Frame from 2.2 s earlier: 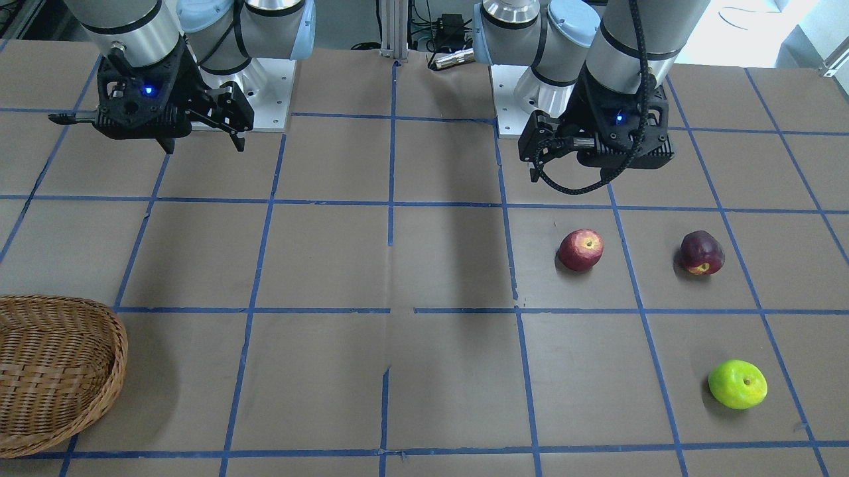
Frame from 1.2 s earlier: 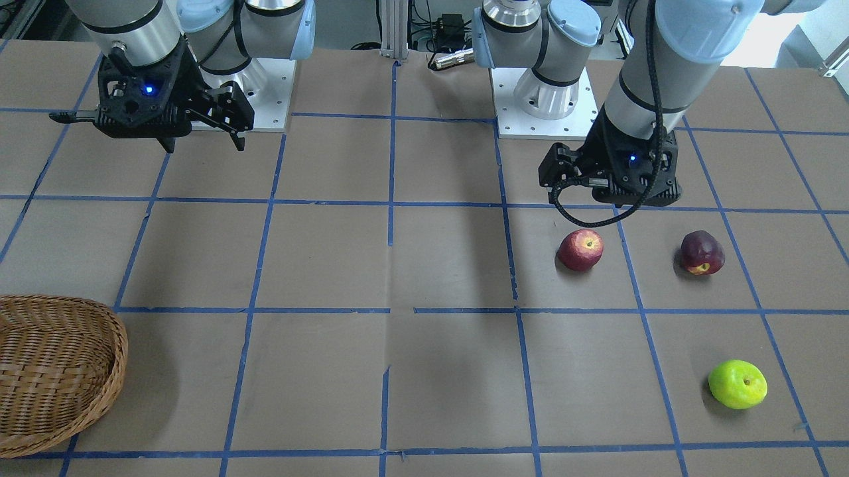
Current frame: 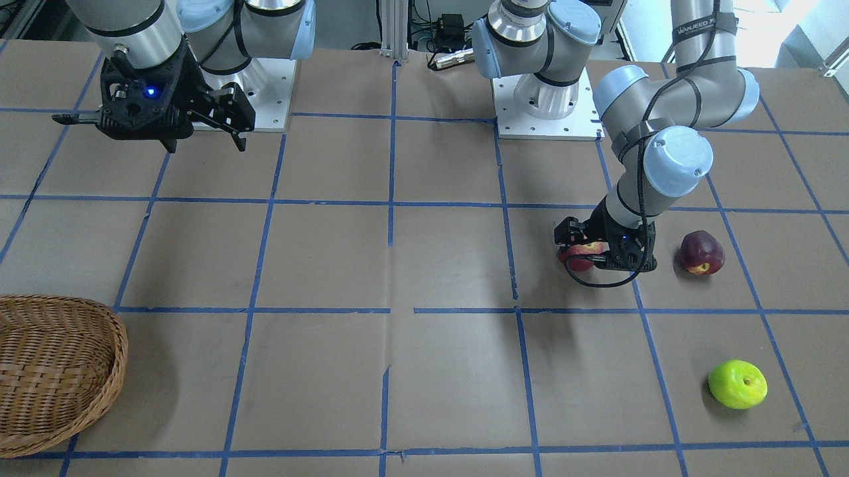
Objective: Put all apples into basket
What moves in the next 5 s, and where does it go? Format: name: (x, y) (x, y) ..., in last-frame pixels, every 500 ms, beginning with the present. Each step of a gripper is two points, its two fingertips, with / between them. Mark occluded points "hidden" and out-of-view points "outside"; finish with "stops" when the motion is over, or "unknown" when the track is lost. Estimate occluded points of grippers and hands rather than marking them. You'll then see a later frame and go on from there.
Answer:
red apple: (580, 250) (580, 250) (554, 256) (481, 272) (415, 286) (391, 295) stops
robot's left gripper: (603, 254)/(560, 251) (600, 256)/(558, 253) (591, 264)/(556, 262) (539, 280)/(503, 283) (427, 283)/(390, 293) (410, 285)/(366, 299) (451, 280)/(402, 293) (553, 256)/(500, 260) (657, 256)/(607, 255) (709, 284)/(660, 280) (744, 267)/(696, 256)
robot's right gripper: (242, 149)/(178, 150) (243, 149)/(179, 150) (243, 151)/(179, 153) (243, 154)/(179, 156) (244, 171)/(182, 172) (246, 189)/(185, 190) (257, 216)/(198, 213) (318, 259)/(263, 254) (374, 287)/(322, 283) (398, 290)/(348, 288) (404, 292)/(355, 290)

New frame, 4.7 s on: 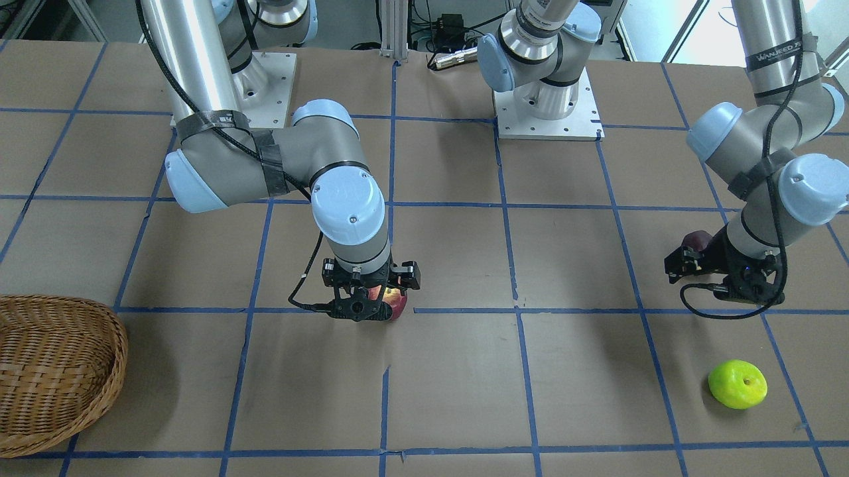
red apple: (386, 297) (386, 297) (386, 297) (363, 292) (321, 284) (278, 276) (120, 292) (27, 329) hidden hidden hidden
dark purple apple: (700, 253) (698, 253) (696, 252) (680, 250) (652, 246) (624, 242) (473, 277) (409, 300) (403, 302) stops
robot's left gripper: (722, 284)/(672, 278) (735, 261)/(689, 248) (712, 258)/(671, 244) (705, 258)/(670, 246) (695, 250)/(657, 241) (595, 251)/(554, 250) (464, 284)/(424, 285) (418, 293)/(381, 296) (433, 291)/(387, 295) (539, 307)/(492, 308) (676, 333)/(624, 331)
robot's right gripper: (400, 291)/(351, 288) (406, 293)/(358, 291) (408, 296)/(360, 295) (407, 298)/(363, 296) (388, 290)/(346, 287) (253, 270)/(206, 263) (122, 280)/(69, 275) (50, 325)/outside outside outside outside

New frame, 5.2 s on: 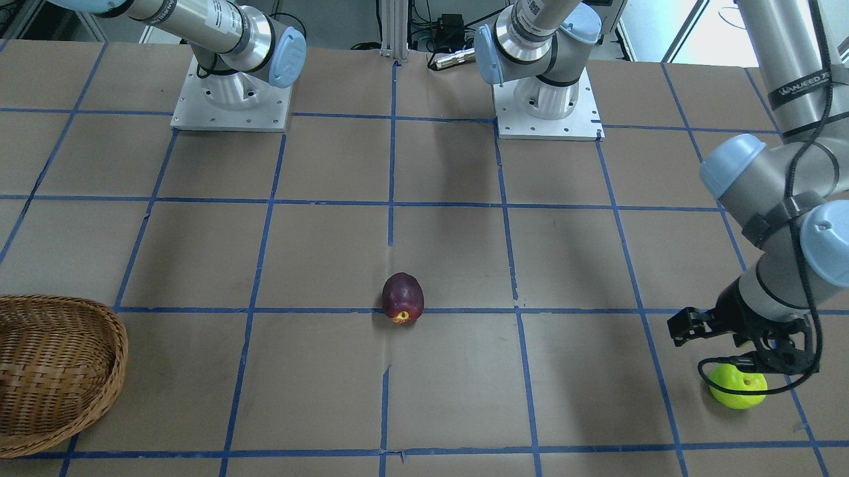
dark purple apple: (402, 298) (402, 298) (402, 298) (402, 298) (402, 298) (402, 298) (402, 301) (401, 305) (361, 311) (240, 320) (118, 330)
green apple: (738, 384) (738, 384) (738, 384) (738, 384) (738, 384) (738, 384) (727, 382) (712, 378) (669, 371) (566, 355) (462, 339)
robot's left gripper: (729, 341)/(674, 340) (784, 361)/(726, 360) (779, 376)/(724, 374) (777, 384)/(723, 381) (765, 384)/(713, 380) (761, 385)/(710, 381) (759, 385)/(711, 381) (754, 384)/(709, 380) (696, 370)/(651, 365) (613, 352)/(568, 353) (494, 334)/(448, 339)
robot's right gripper: outside outside (121, 309)/(58, 312) (276, 301)/(217, 299) (375, 302)/(321, 299) (412, 296)/(361, 293) (425, 294)/(377, 292) (428, 298)/(383, 296) (410, 305)/(370, 303) (278, 327)/(232, 318) (146, 333)/(97, 327)

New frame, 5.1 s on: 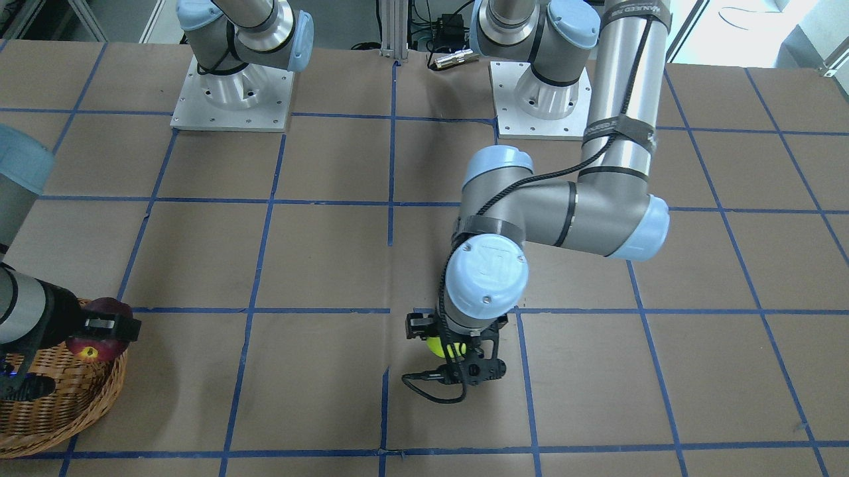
dark purple apple: (101, 331) (64, 347) (27, 362) (10, 370) (12, 371) stops
green apple: (447, 337) (422, 324) (398, 311) (386, 305) stops
robot's left gripper: (479, 330)/(433, 336) (417, 315)/(374, 325) (410, 296)/(364, 307) (448, 276)/(396, 289) (528, 210)/(474, 219) (552, 215)/(500, 216) (603, 215)/(541, 219) stops
robot's right gripper: (137, 334)/(87, 329) (71, 351)/(18, 350) (46, 362)/outside (28, 375)/outside (33, 369)/outside (64, 342)/(2, 344) (214, 329)/(153, 328) (342, 315)/(287, 310) (402, 319)/(352, 313) (411, 317)/(362, 312) (407, 309)/(360, 303)

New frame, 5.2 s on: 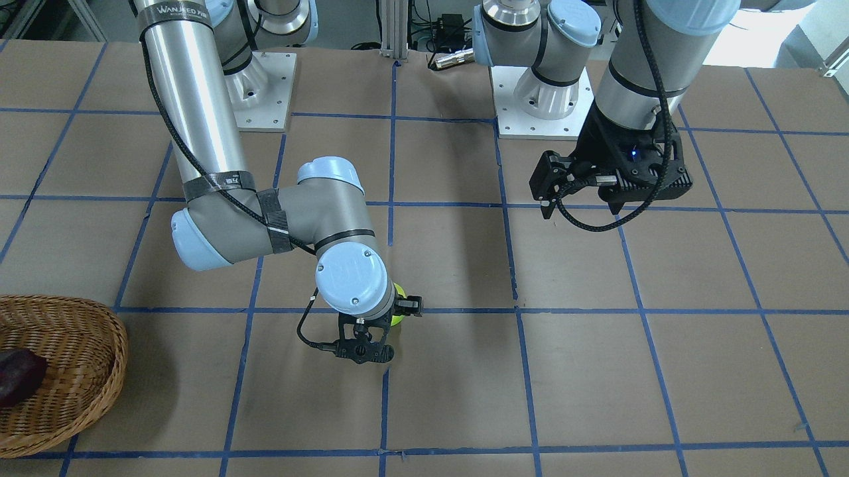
green apple: (383, 305) (345, 316) (180, 329) (117, 340) (82, 352) (60, 359) (63, 360) stops
robot's right gripper: (405, 309)/(361, 304) (381, 322)/(335, 314) (211, 339)/(159, 325) (106, 349)/(49, 342) (81, 363)/(27, 357) (86, 366)/(32, 359) (73, 349)/(11, 342) (86, 295)/(12, 289) (209, 198)/(136, 191) (254, 180)/(188, 173) (228, 184)/(162, 176)

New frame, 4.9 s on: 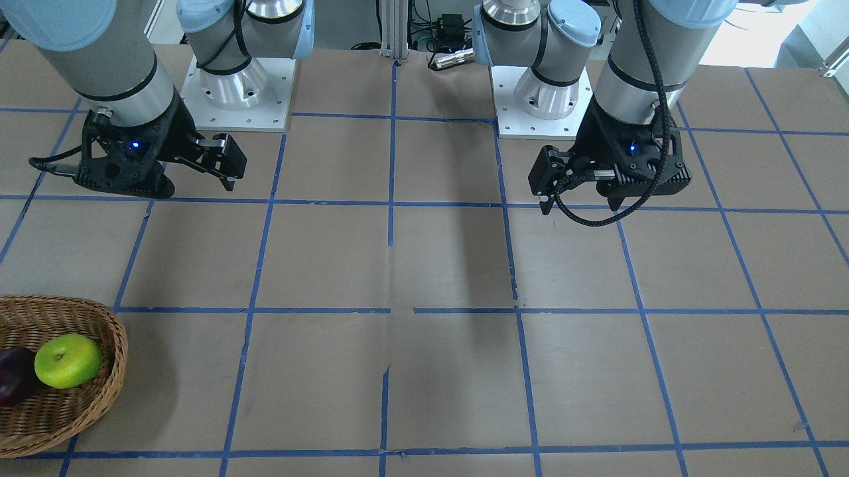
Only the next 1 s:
robot's right gripper: (231, 187)/(165, 178) (215, 167)/(148, 158) (213, 152)/(146, 144)

